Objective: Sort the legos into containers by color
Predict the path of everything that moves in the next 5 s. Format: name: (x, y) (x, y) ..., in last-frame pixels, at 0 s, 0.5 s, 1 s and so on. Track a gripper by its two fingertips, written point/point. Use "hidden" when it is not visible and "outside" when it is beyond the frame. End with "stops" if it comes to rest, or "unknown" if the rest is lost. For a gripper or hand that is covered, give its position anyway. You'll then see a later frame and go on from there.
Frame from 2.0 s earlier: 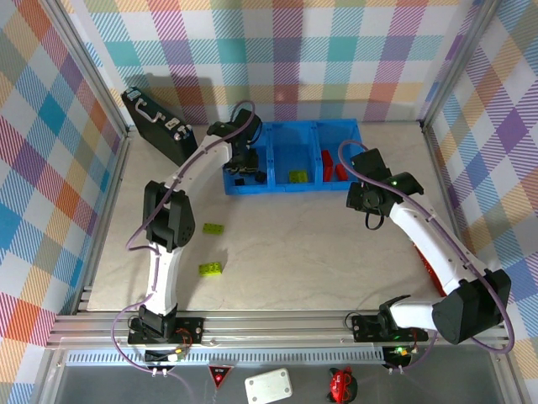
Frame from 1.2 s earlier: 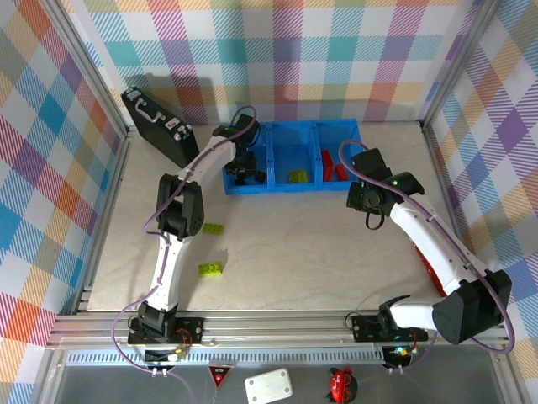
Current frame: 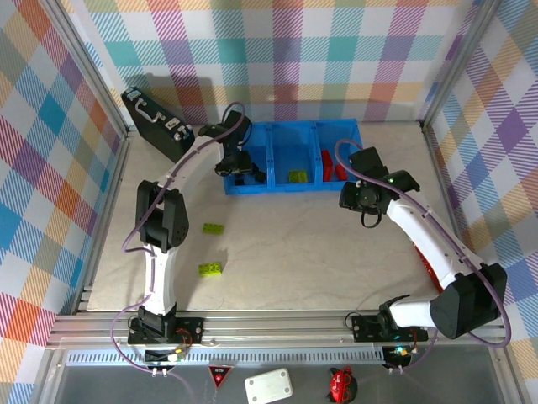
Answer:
robot's left gripper: (232, 172)/(244, 171) (220, 191)/(234, 190) (208, 213)/(223, 212) (197, 243)/(215, 241) (193, 271)/(220, 264) (197, 277)/(220, 270) (197, 276)/(218, 270) (202, 265)/(220, 262) (222, 216)/(240, 217) (254, 184)/(272, 185) (279, 162)/(296, 161)
robot's right gripper: (347, 200)/(362, 203) (332, 202)/(346, 205) (316, 206)/(330, 207) (289, 216)/(302, 215) (275, 218)/(288, 217) (275, 219)/(287, 217) (275, 219)/(287, 217) (274, 221)/(287, 219) (286, 219)/(299, 218) (320, 225)/(334, 226) (328, 229)/(343, 230)

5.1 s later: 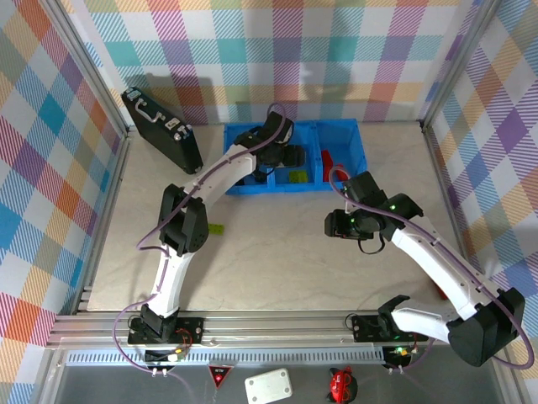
robot's left gripper: (283, 160)/(300, 159) (289, 150)/(306, 149) (284, 155)/(301, 154) (285, 157)/(303, 156) (285, 156)/(304, 155) (288, 147)/(307, 148) (276, 170)/(296, 172) (256, 185)/(280, 191) (221, 200)/(248, 205) (197, 215)/(225, 215) (198, 228)/(224, 227)
robot's right gripper: (330, 229)/(344, 230) (334, 231)/(349, 233) (338, 241)/(353, 242) (335, 240)/(349, 241) (335, 239)/(349, 241) (337, 237)/(351, 238) (340, 235)/(354, 235) (339, 235)/(353, 236) (336, 235)/(350, 236) stops

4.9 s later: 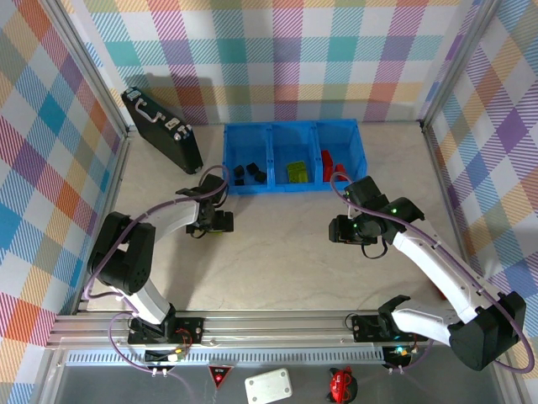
lime green lego brick: (213, 228) hidden hidden hidden hidden hidden hidden hidden (293, 153) (292, 151) (288, 148)
robot's left gripper: (199, 227)/(225, 227) (202, 230)/(224, 230) (204, 230)/(221, 229) (205, 226)/(222, 225) (217, 215)/(234, 213) (234, 203)/(252, 200) (262, 186)/(279, 184) (276, 174)/(293, 172) (289, 157)/(305, 155) (290, 151)/(306, 148) (285, 147)/(301, 144)
robot's right gripper: (334, 234)/(348, 235) (333, 234)/(347, 235) (333, 234)/(347, 235) (333, 233)/(346, 234) (335, 232)/(349, 233) (337, 230)/(351, 231) (339, 228)/(353, 229) (344, 229)/(358, 229) (343, 234)/(358, 235) (346, 239)/(360, 240) (345, 239)/(359, 240)

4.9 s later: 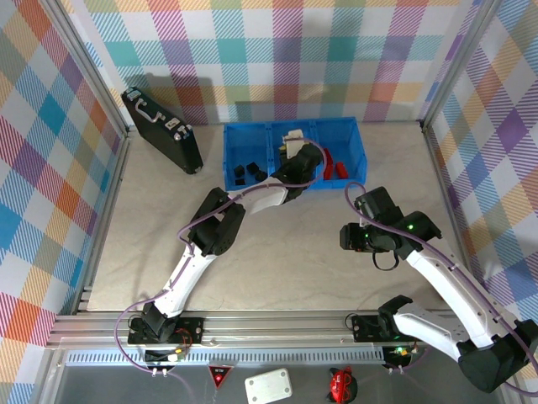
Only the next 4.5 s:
robot's left gripper: (286, 148)/(301, 145) (282, 149)/(298, 145) (280, 152)/(299, 148) (280, 151)/(300, 147) (281, 146)/(302, 142) (271, 154)/(294, 154) (213, 176)/(243, 175) (163, 195)/(193, 189) (158, 188)/(188, 184) (160, 185)/(189, 181)
robot's right gripper: (345, 239)/(360, 240) (345, 240)/(359, 240) (344, 240)/(359, 241) (344, 240)/(359, 241) (345, 238)/(360, 239) (347, 220)/(367, 222) (368, 211)/(400, 218) (375, 211)/(405, 218) (362, 194)/(391, 196) (359, 193)/(387, 194)

